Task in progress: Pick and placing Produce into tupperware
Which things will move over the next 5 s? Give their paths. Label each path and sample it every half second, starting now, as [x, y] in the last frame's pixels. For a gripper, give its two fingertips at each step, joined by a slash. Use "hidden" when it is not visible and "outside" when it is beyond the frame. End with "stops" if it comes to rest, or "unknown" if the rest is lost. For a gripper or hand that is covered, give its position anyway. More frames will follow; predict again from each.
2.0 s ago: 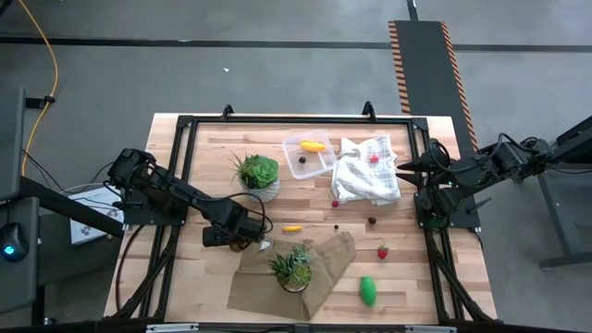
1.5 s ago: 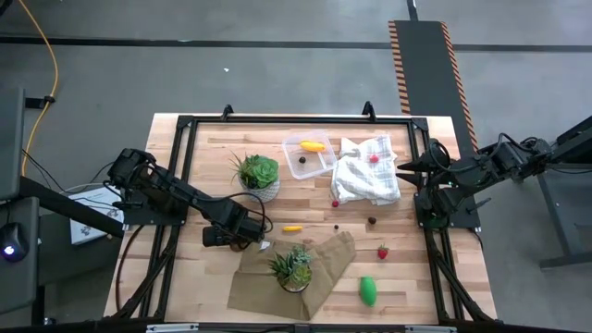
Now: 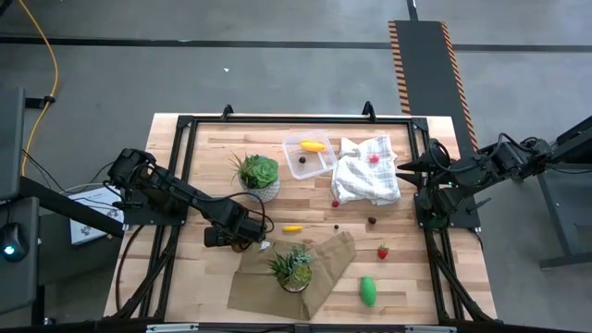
robot's left gripper: [233, 244]/[248, 242] [233, 244]/[248, 242] [233, 244]/[247, 242] [234, 244]/[247, 242] [234, 244]/[247, 242] [234, 243]/[248, 242] [240, 244]/[254, 244] [248, 237]/[262, 238] [258, 220]/[272, 223] [271, 192]/[285, 195] [278, 160]/[290, 165]

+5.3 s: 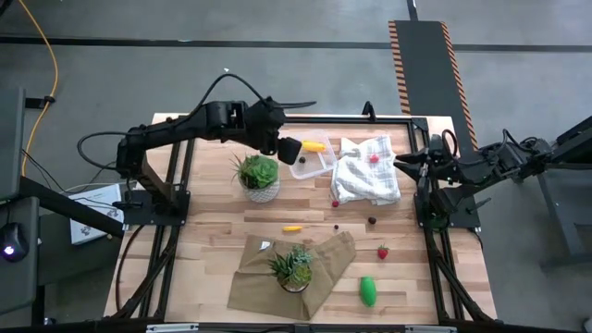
brown kiwi: hidden hidden [288, 124] [296, 129] [302, 137] [305, 147] [306, 150] [306, 152] [306, 163] [306, 169] [305, 169]
small dark berry: [302, 160] [302, 160] [302, 160] [302, 160] [302, 160] [302, 160] hidden hidden hidden [292, 151] [292, 151]
robot's left gripper: [285, 146]/[296, 152] [283, 131]/[292, 139] [283, 120]/[290, 131] [293, 124]/[299, 135] [297, 132]/[303, 142] [302, 140]/[308, 150] [303, 145]/[308, 155] stops
robot's right gripper: [393, 163]/[395, 158] [394, 157]/[397, 152] [396, 148]/[400, 145] [391, 146]/[394, 143] [386, 147]/[390, 143] stops

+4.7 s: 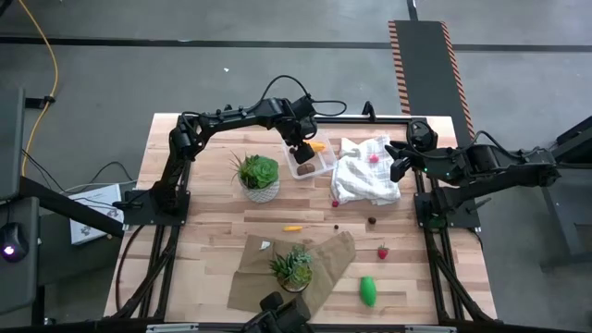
robot's left gripper: [303, 145]/[308, 155] [304, 147]/[307, 152] [305, 146]/[305, 146] [304, 130]/[304, 130] [276, 112]/[276, 112] [254, 141]/[254, 141] [237, 166]/[237, 166] [236, 187]/[236, 187] [227, 196]/[227, 196] [226, 202]/[226, 202] [226, 209]/[226, 209]
robot's right gripper: [385, 146]/[389, 142] [385, 146]/[389, 142] [385, 147]/[389, 144] [388, 146]/[392, 143] [390, 147]/[394, 144] [388, 151]/[392, 148] [390, 163]/[394, 160] [377, 153]/[381, 153] [383, 134]/[388, 133] [384, 141]/[389, 139] [382, 141]/[388, 139]

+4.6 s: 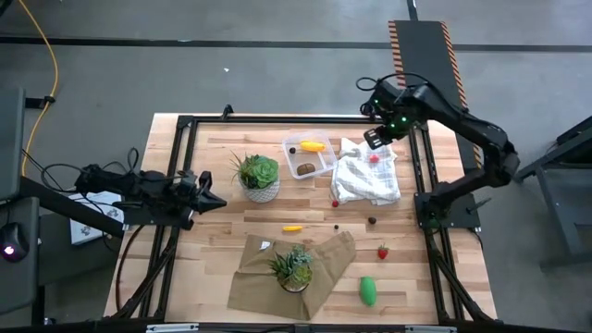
robot's right gripper: [383, 142]/[388, 140] [381, 142]/[388, 139] [371, 146]/[381, 142] [375, 160]/[385, 157] [370, 158]/[380, 155] [369, 159]/[379, 156] [369, 161]/[378, 158] [370, 161]/[378, 158] [370, 161]/[377, 159] [369, 157]/[375, 155] [366, 153]/[373, 151]

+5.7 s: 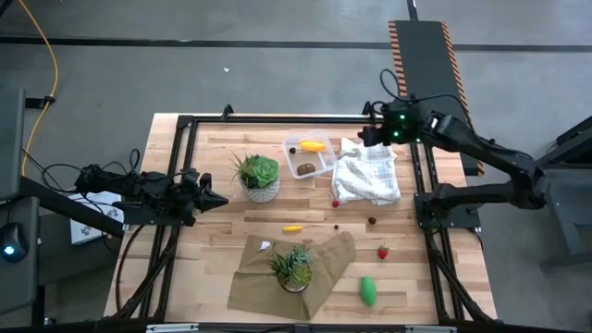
small pink fruit: [362, 132] [352, 113] [354, 94] [341, 87] [331, 90] hidden hidden hidden hidden hidden hidden
robot's right gripper: [359, 135]/[364, 134] [349, 115]/[353, 114] [351, 97]/[354, 96] [338, 90]/[343, 87] [322, 103]/[328, 99] [310, 127]/[316, 123] [310, 143]/[315, 138] [307, 161]/[311, 156] [305, 161]/[310, 157] [304, 162]/[311, 155] [311, 155]/[318, 148]

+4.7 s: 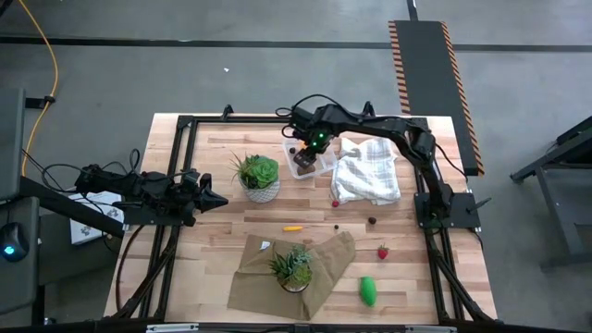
robot's right gripper: [307, 162]/[314, 154] [313, 149]/[320, 141] [338, 130]/[345, 121] [403, 125]/[409, 115] [401, 167]/[403, 160] [393, 200]/[394, 195] [388, 219]/[391, 213] [390, 238]/[398, 233] [382, 250]/[393, 247] [379, 253]/[391, 250] [378, 253]/[391, 251]

